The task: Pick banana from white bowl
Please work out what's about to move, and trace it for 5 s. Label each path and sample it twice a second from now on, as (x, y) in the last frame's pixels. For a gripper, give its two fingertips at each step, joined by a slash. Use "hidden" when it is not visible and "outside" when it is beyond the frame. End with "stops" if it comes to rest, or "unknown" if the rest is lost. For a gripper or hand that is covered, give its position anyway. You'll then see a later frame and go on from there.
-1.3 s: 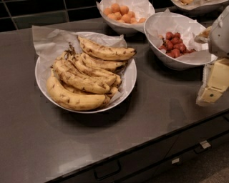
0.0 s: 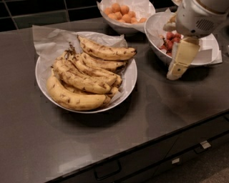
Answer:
robot gripper: (172, 78)/(165, 29) (155, 69)/(148, 26) (138, 59)/(132, 23) (128, 58)/(124, 25) (120, 56)/(116, 28) (112, 58)/(108, 31) (108, 61)/(104, 34) (108, 62)/(105, 37) (107, 64)/(104, 40) (106, 65)/(104, 42) (105, 67)/(104, 44)

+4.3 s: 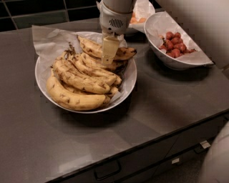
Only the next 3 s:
brown-spotted banana: (106, 51) (106, 51) (105, 52) (105, 52) (105, 52) (101, 51) (95, 49)
robot gripper: (106, 65)/(104, 41) (105, 67)/(104, 43) (105, 67)/(105, 46) (105, 67)/(106, 48) (105, 66)/(106, 49) (103, 60)/(103, 46) (100, 59)/(100, 45)

